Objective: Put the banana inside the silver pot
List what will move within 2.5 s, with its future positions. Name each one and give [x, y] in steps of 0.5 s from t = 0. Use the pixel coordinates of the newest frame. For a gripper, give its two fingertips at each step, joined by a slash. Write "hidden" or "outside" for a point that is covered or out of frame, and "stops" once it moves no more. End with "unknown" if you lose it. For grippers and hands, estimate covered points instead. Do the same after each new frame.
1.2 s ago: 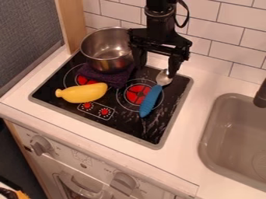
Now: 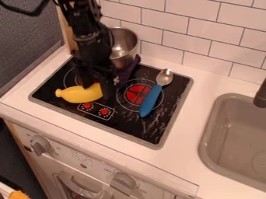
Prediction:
yellow toy banana: [82, 93] [82, 88] [83, 83] [83, 79] [97, 51] [106, 44]
black robot gripper: [86, 87]/[106, 98] [88, 81]/[107, 93] [90, 74]/[107, 87] [91, 68]/[108, 82] [103, 42]/[119, 52] [108, 32]/[127, 39]

